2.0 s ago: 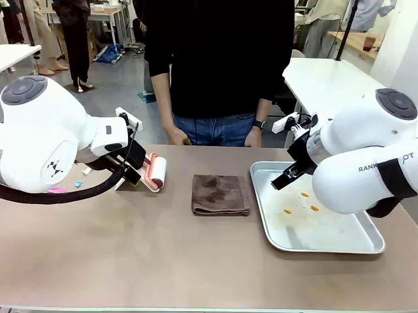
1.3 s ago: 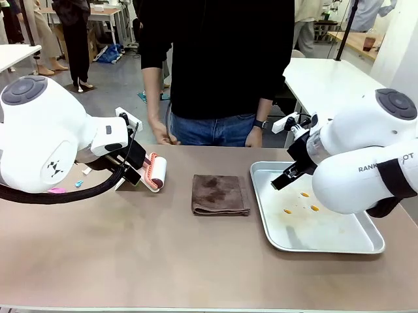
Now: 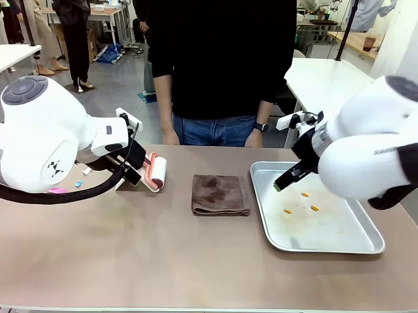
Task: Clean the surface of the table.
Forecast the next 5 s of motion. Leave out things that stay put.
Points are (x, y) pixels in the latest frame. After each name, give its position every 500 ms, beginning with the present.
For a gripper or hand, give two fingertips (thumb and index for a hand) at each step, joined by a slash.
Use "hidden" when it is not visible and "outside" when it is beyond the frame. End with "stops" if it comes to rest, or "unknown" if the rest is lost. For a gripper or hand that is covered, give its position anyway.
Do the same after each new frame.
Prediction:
robot's left gripper: (136, 184)/(113, 170) (136, 184)/(113, 169) (136, 184)/(113, 169) (136, 184)/(113, 169) (137, 181)/(114, 167) (97, 145)/(79, 134) (3, 144)/(8, 150) outside/(5, 141) (34, 112)/(38, 130) (19, 114)/(24, 132) (42, 127)/(42, 140)
robot's right gripper: (298, 175)/(276, 188) (337, 158)/(311, 166) (329, 165)/(304, 174) (329, 164)/(303, 173) (329, 164)/(304, 172) (350, 154)/(329, 152) outside outside outside outside outside

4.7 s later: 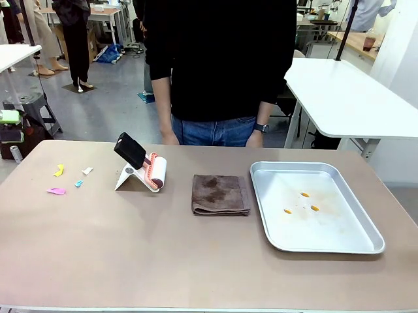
robot's left gripper: (20, 119)/(23, 136) (62, 125)/(59, 135) (87, 118)/(75, 124) (90, 125)/(74, 134) (116, 124)/(100, 138) (123, 124)/(106, 138) (129, 129)/(112, 143) (130, 137)/(111, 151) (131, 138)/(112, 152) stops
robot's right gripper: outside (383, 146)/(373, 126) (305, 158)/(284, 151) (271, 162)/(247, 158) (258, 168)/(232, 166) (256, 167)/(230, 165) (254, 170)/(228, 168) (253, 183)/(224, 179) (248, 192)/(218, 190) (244, 193)/(215, 193) (249, 195)/(221, 195)

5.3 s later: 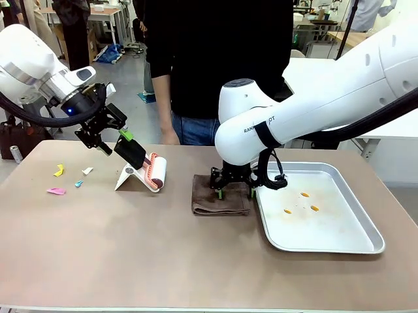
lint roller with black handle: (142, 162) (142, 162) (142, 162) (142, 162) (142, 162) (143, 161) (143, 161) (144, 160) (136, 152) (124, 138) (112, 124)
brown cloth: (220, 195) (220, 195) (220, 195) (219, 195) (218, 194) (218, 194) (219, 194) (220, 194) (222, 184) (226, 169) (230, 154)
robot's left gripper: (131, 141)/(113, 154) (133, 143)/(114, 156) (137, 145)/(118, 158) (136, 144)/(118, 156) (137, 143)/(118, 155) (132, 151)/(128, 154) (132, 148)/(127, 151) (132, 148)/(127, 151) (135, 139)/(131, 142) (128, 125)/(125, 129) (97, 111)/(97, 119)
robot's right gripper: (250, 196)/(221, 197) (249, 196)/(220, 196) (249, 196)/(220, 196) (246, 197)/(218, 195) (243, 198)/(215, 194) (232, 199)/(225, 198) (229, 197)/(226, 196) (228, 197)/(225, 196) (228, 196)/(225, 195) (229, 181)/(226, 180) (231, 147)/(230, 144)

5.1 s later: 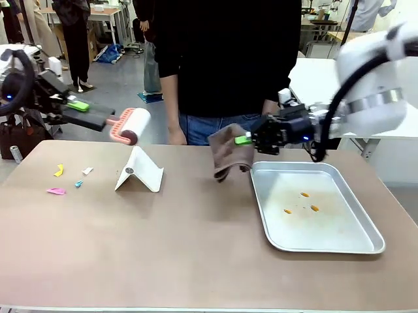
lint roller with black handle: (109, 121) (55, 124) (28, 137) (21, 136) (19, 134) (18, 134) (18, 134) (18, 134) (18, 134) (22, 139) (24, 148)
brown cloth: (231, 151) (303, 162) (364, 162) (383, 168) stops
hand on the left: (186, 145)/(181, 152) (185, 145)/(180, 152) (183, 146)/(178, 152) (181, 147)/(176, 153) (179, 147)/(174, 153) (178, 147)/(173, 153) (178, 147)/(173, 153) (180, 144)/(174, 149) (124, 129)/(108, 145) (113, 127)/(96, 144) (115, 127)/(96, 144)
robot's left gripper: (85, 109)/(86, 117) (19, 111)/(23, 119) outside outside outside outside outside outside outside outside outside
robot's right gripper: (240, 147)/(239, 144) (317, 162)/(318, 159) (384, 158)/(386, 154) (393, 163)/(395, 159) stops

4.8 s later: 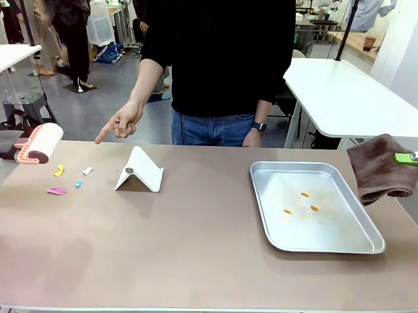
lint roller with black handle: (25, 143) (21, 155) (18, 165) (16, 171) (22, 171) (39, 169) (51, 169) (60, 168) (38, 156) (23, 156) (24, 156)
hand on the left: (114, 127)/(96, 143) (115, 127)/(97, 144) (116, 128)/(97, 145) (116, 129)/(97, 147) (120, 128)/(105, 145) (160, 138)/(154, 142) (154, 145)/(149, 150) (150, 148)/(145, 155) (159, 147)/(153, 153) (181, 146)/(175, 152) (184, 143)/(177, 149)
hand on the right: (243, 148)/(248, 155) (244, 148)/(248, 155) (244, 149)/(249, 155) (244, 149)/(249, 156) (243, 149)/(248, 156) (237, 149)/(242, 155) (235, 151)/(239, 158) (233, 152)/(237, 158) (236, 149)/(240, 156) (255, 149)/(260, 156) (255, 149)/(259, 156)
robot's left gripper: outside outside outside outside outside (18, 160)/(16, 165) (38, 162)/(36, 166) (42, 161)/(40, 166) (17, 148)/(16, 153) outside outside

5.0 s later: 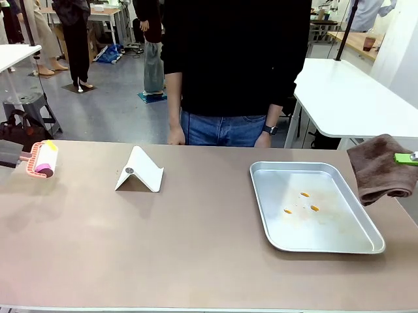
lint roller with black handle: (24, 156) (19, 143) (19, 135) (25, 136) stops
brown cloth: (383, 168) (383, 168) (383, 168) (383, 168) (383, 168) (383, 168) (373, 173) (363, 179) (352, 183) (342, 188) (329, 195)
robot's right gripper: (393, 163)/(395, 160) (393, 163)/(395, 160) (393, 163)/(395, 160) (393, 163)/(395, 160) (393, 163)/(395, 160) (393, 163)/(395, 160) (381, 168)/(380, 165) (369, 179)/(367, 177) (358, 179)/(355, 179) (344, 183)/(341, 183) (329, 191)/(326, 191)

